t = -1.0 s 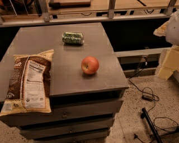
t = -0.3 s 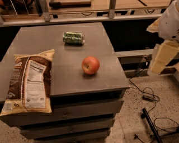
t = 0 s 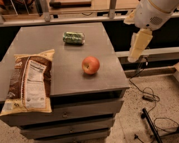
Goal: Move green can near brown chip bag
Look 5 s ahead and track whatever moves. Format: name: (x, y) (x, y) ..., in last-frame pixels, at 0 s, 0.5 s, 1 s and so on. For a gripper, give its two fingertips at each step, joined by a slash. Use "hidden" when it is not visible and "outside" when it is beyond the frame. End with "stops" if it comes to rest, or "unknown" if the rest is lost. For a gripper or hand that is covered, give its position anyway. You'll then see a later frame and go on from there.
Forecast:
green can: (74, 38) (74, 38) (73, 39) (73, 39) (73, 39) (73, 39) (73, 39) (73, 41) (72, 47) (71, 53) (69, 55)
robot gripper: (132, 60)/(125, 22) (109, 49)/(101, 16) (88, 42)/(81, 15) (82, 45)/(79, 20) (79, 47)/(78, 25) (77, 47)/(77, 30) (77, 45)/(77, 33) (78, 46)/(77, 36) (79, 51)/(76, 42) (78, 57)/(74, 47) (78, 60)/(73, 46)

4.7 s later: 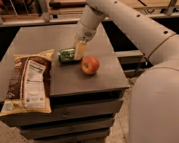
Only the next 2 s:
robot gripper: (77, 59)/(74, 49) (78, 61)/(73, 44) (78, 63)/(72, 40) (78, 63)/(71, 36) (77, 60)/(69, 32)

